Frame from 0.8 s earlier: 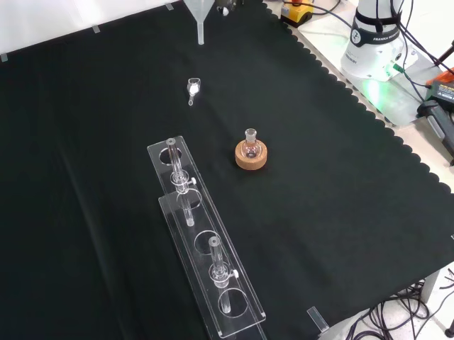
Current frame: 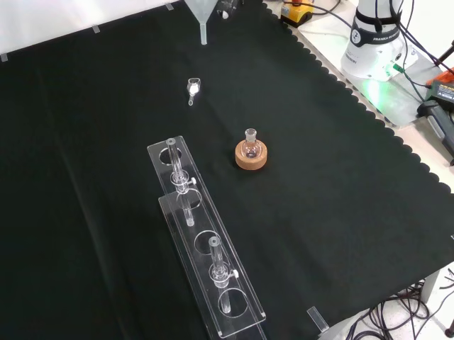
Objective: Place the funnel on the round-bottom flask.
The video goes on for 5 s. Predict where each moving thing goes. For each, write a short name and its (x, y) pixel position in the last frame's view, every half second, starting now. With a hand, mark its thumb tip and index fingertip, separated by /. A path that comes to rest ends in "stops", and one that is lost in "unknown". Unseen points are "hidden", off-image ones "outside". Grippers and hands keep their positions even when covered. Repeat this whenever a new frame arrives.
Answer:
translucent plastic funnel: (201, 6) (219, 25) (236, 44) (251, 69) (256, 87) (248, 89) (248, 95) (248, 102) (250, 109) (246, 109) (246, 111)
white five-fingered robot hand: (223, 16)/(184, 0) (240, 35)/(200, 18) (257, 55)/(216, 35) (272, 80)/(231, 60) (277, 99)/(236, 79) (267, 101)/(228, 83) (267, 107)/(228, 90) (268, 113)/(229, 97) (270, 118)/(230, 104) (265, 118)/(227, 103) (264, 121)/(226, 106)

